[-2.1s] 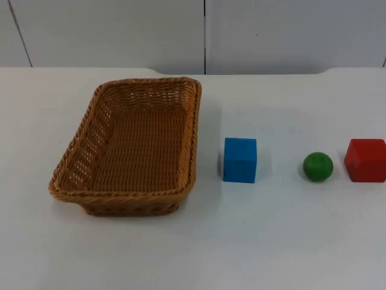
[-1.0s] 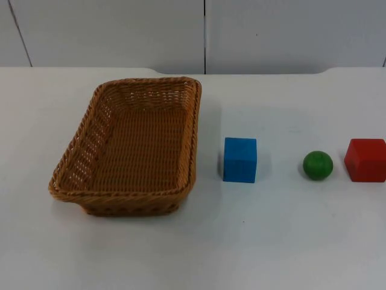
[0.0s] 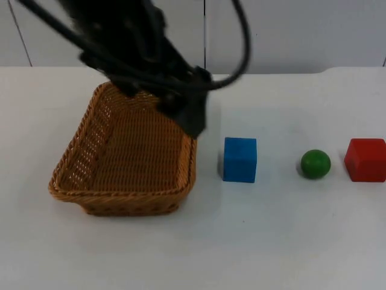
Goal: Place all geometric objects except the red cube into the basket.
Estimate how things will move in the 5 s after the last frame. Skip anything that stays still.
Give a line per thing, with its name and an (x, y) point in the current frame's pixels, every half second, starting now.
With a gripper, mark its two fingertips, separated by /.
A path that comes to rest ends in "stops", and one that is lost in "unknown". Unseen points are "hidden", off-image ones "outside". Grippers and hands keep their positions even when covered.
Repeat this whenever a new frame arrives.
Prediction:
blue cube: (240, 160) (240, 160) (240, 160) (239, 165) (249, 132) (226, 63) (136, 83) (122, 124) (130, 153) (134, 159) (134, 159)
left gripper: (198, 134)/(189, 118) (264, 157)/(258, 141) (252, 185)/(253, 152) (239, 196)/(242, 153) (251, 163)/(250, 123) (246, 80)/(216, 55) (156, 94)/(119, 73) (140, 133)/(106, 114) (148, 163)/(109, 144) (136, 163)/(92, 145) (90, 144)/(62, 129)

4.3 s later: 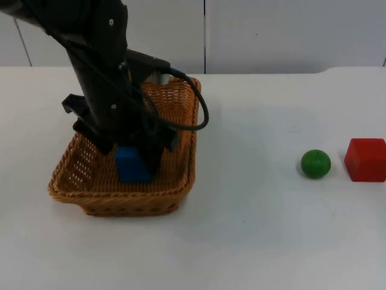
green ball: (316, 164) (316, 164) (316, 164) (316, 164) (316, 164) (316, 164) (316, 164) (316, 164) (317, 164) (311, 105) (269, 62)
left gripper: (154, 170)/(104, 152) (108, 151)/(74, 135) (63, 132)/(44, 119) outside outside outside outside outside outside outside outside
right gripper: outside outside outside outside outside outside outside outside (315, 185)/(313, 155) (307, 123)/(308, 98) (260, 80)/(265, 57)

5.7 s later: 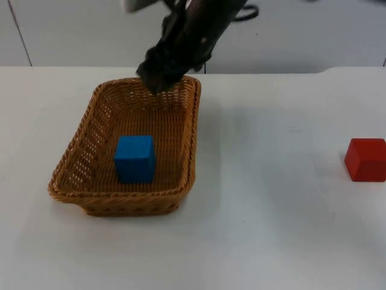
green ball: (156, 72) (149, 118) (162, 123) (173, 124) stops
right gripper: (153, 90)/(142, 71) (140, 133)/(136, 118) (136, 94)/(134, 72) (141, 4)/(139, 0) outside outside outside outside outside outside outside

